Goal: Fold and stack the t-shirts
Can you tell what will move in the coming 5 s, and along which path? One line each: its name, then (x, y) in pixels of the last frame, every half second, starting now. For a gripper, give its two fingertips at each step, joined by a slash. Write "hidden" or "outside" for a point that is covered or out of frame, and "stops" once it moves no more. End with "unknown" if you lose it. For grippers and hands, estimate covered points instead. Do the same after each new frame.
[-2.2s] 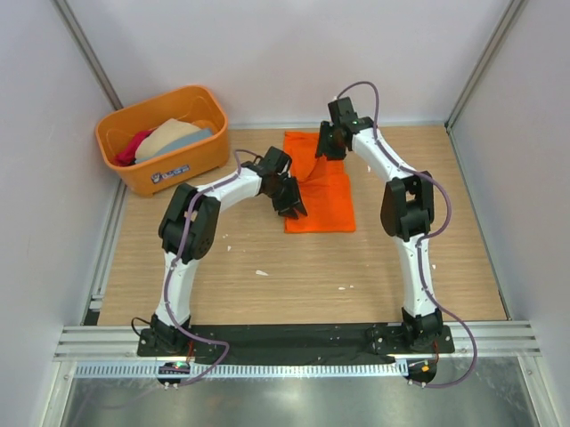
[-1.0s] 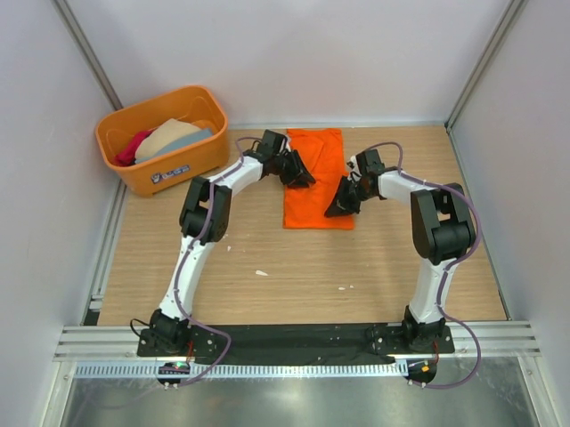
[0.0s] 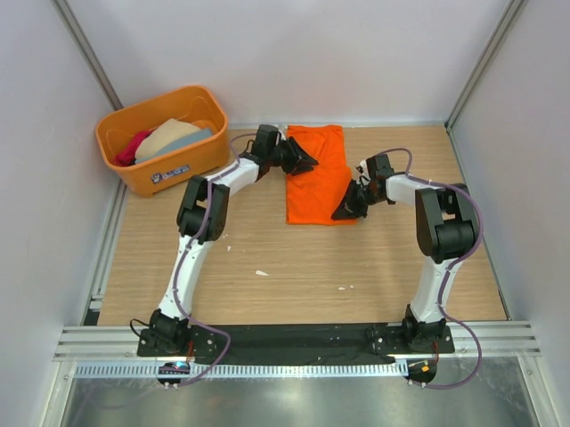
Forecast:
orange t-shirt: (319, 176) (318, 177) (318, 179) (318, 180) (318, 180) (318, 180) (318, 180) (318, 180) (318, 182) (311, 206) (299, 247)
robot's left gripper: (313, 168)/(317, 163) (311, 169)/(314, 165) (297, 164)/(311, 152) (278, 183)/(291, 176) (279, 223)/(292, 212) (286, 229)/(294, 217) (292, 229)/(295, 223) (292, 229)/(297, 220) (294, 224)/(294, 224) (274, 260)/(274, 260) (257, 296)/(257, 296)
robot's right gripper: (333, 217)/(334, 217) (339, 218)/(340, 218) (338, 219)/(340, 221) (349, 208)/(361, 216) (354, 223)/(364, 231) (352, 220)/(361, 229) (352, 223)/(360, 232) (351, 217)/(357, 228) (352, 222)/(352, 222) (344, 260)/(344, 260) (342, 294)/(343, 294)

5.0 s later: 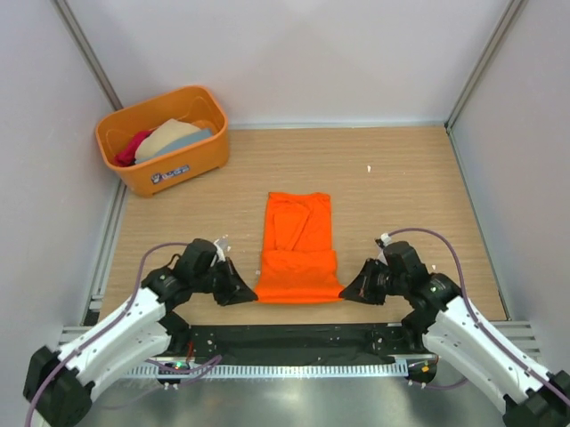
orange t-shirt: (298, 250) (296, 241) (296, 231) (297, 223) (298, 216) stops
robot's left gripper: (255, 296)/(255, 296) (256, 259)/(256, 259) (263, 207)/(263, 207) (266, 191)/(266, 191) (262, 173)/(274, 166) (249, 192)/(264, 187) (253, 212)/(271, 207) (262, 213)/(277, 207) (262, 217)/(277, 211) (264, 221)/(278, 213) (265, 224)/(277, 216)
robot's right gripper: (343, 295)/(343, 295) (335, 263)/(335, 263) (335, 219)/(335, 219) (334, 202)/(334, 202) (334, 173)/(342, 181) (321, 182)/(332, 189) (312, 189)/(321, 196) (299, 191)/(307, 197) (271, 175)/(277, 181) (268, 166)/(278, 168) (269, 182)/(277, 183)

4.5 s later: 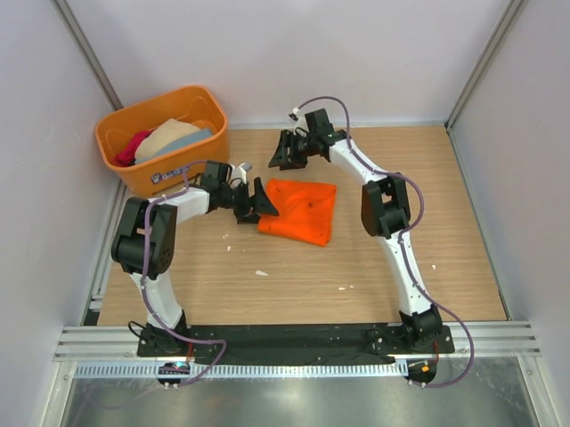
robot's left gripper: (264, 221)/(278, 213) (265, 224)/(277, 216) (267, 224)/(277, 215) (267, 227)/(277, 218) (269, 232)/(274, 227) (267, 239)/(270, 237) (263, 202)/(269, 198) (278, 197)/(281, 195) (276, 189)/(280, 185) (282, 175)/(286, 172) (282, 180)/(289, 174)
robot's right gripper: (269, 167)/(279, 169) (269, 182)/(277, 183) (270, 183)/(277, 184) (272, 186)/(277, 186) (272, 184)/(273, 184) (263, 179)/(271, 181) (299, 156)/(312, 161) (306, 186)/(306, 186) (315, 181)/(316, 182) (308, 165)/(311, 167) (312, 191)/(314, 193)

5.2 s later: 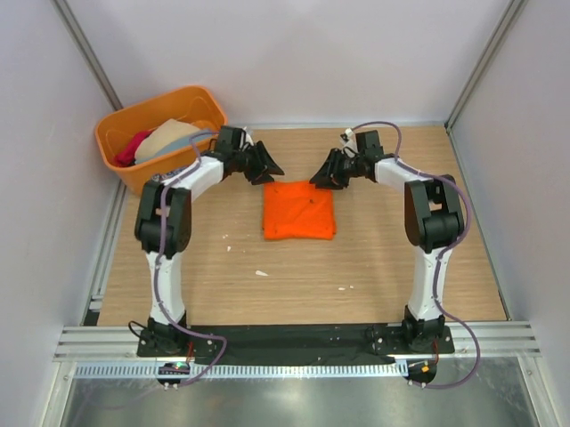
orange t-shirt: (298, 210) (298, 211) (294, 215) (294, 217) (295, 219) (295, 221) (295, 221) (288, 218) (288, 218) (295, 230) (296, 230)
robot's left gripper: (276, 179)/(284, 173) (293, 224)/(294, 223) (285, 220)/(289, 217) (282, 244)/(283, 242) (281, 233)/(284, 231) (280, 238)/(284, 236) (279, 202)/(281, 200) (273, 198)/(279, 194) (267, 227)/(269, 225) (279, 246)/(287, 241) (247, 221)/(263, 211)
robot's right gripper: (310, 182)/(315, 186) (308, 230)/(308, 230) (304, 217)/(304, 217) (315, 236)/(315, 236) (312, 208)/(312, 209) (319, 192)/(320, 193) (312, 184)/(312, 185) (321, 173)/(324, 176) (305, 200)/(309, 203) (310, 182)/(315, 186) (322, 185)/(335, 190)

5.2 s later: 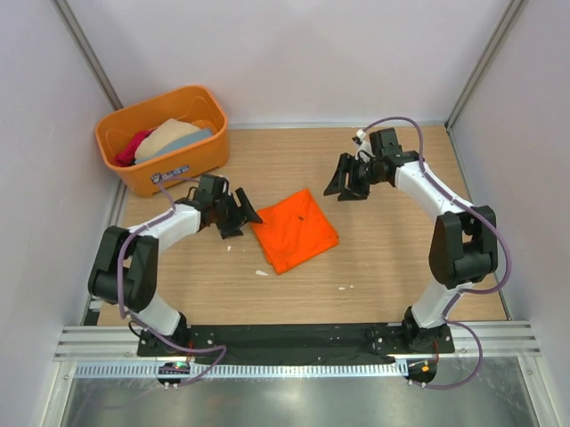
orange t-shirt: (296, 230) (296, 230) (271, 234) (216, 249) (170, 272) (154, 283) (150, 286) stops
robot's left gripper: (244, 232)/(261, 221) (253, 223)/(263, 216) (251, 222)/(251, 222) (173, 257)/(173, 257) (128, 288)/(128, 288) (118, 303)/(118, 303) (114, 308)/(114, 308) (123, 312)/(121, 284) (196, 231)/(219, 209) (265, 278)/(286, 271) (260, 260)/(254, 258)
robot's right gripper: (325, 194)/(338, 199) (328, 214)/(340, 219) (328, 212)/(341, 217) (315, 227)/(329, 230) (307, 241)/(320, 243) (304, 244)/(317, 246) (304, 244)/(317, 246) (304, 244)/(317, 246) (304, 247)/(318, 251) (319, 276)/(335, 291) (334, 255)/(332, 268)

